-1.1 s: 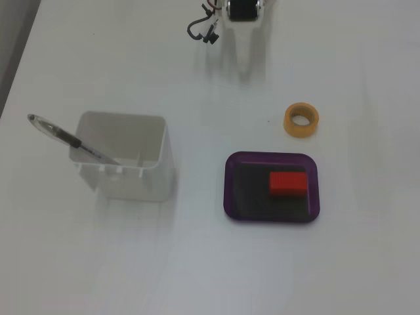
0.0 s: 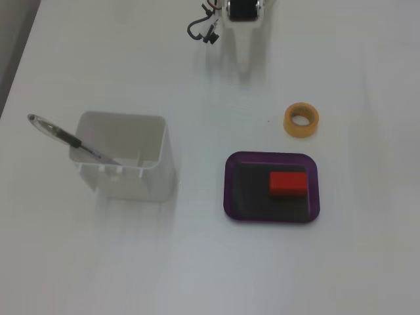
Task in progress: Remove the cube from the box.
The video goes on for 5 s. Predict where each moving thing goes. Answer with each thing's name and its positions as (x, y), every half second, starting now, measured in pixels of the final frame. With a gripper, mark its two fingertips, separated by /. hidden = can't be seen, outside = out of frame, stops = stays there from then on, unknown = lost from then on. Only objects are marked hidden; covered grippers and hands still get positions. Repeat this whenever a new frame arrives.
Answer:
red block: (288, 184) (288, 184) (288, 184) (288, 184) (288, 186) (288, 188) (289, 187) (299, 149) (316, 88) (271, 88) (253, 96)
gripper: (243, 71)/(243, 71) (243, 58)/(243, 58) (245, 56)/(244, 57) (283, 82)/(287, 89) (291, 131)/(296, 142) (297, 175)/(302, 188) (276, 187)/(279, 199) (280, 179)/(281, 184) (310, 105)/(313, 108) (260, 94)/(262, 97) (231, 104)/(232, 107)

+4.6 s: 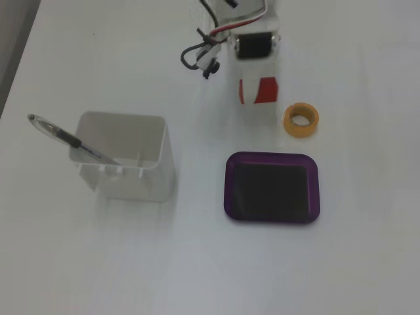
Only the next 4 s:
red block: (259, 91) (252, 97) (245, 103) (240, 108) stops
gripper: (245, 99)/(246, 103) (231, 105)/(232, 108) (230, 105)/(231, 113) (229, 73)/(228, 77) (233, 35)/(233, 33) (236, 64)/(233, 69) (249, 68)/(248, 73) (248, 68)/(248, 68) (249, 68)/(249, 68)

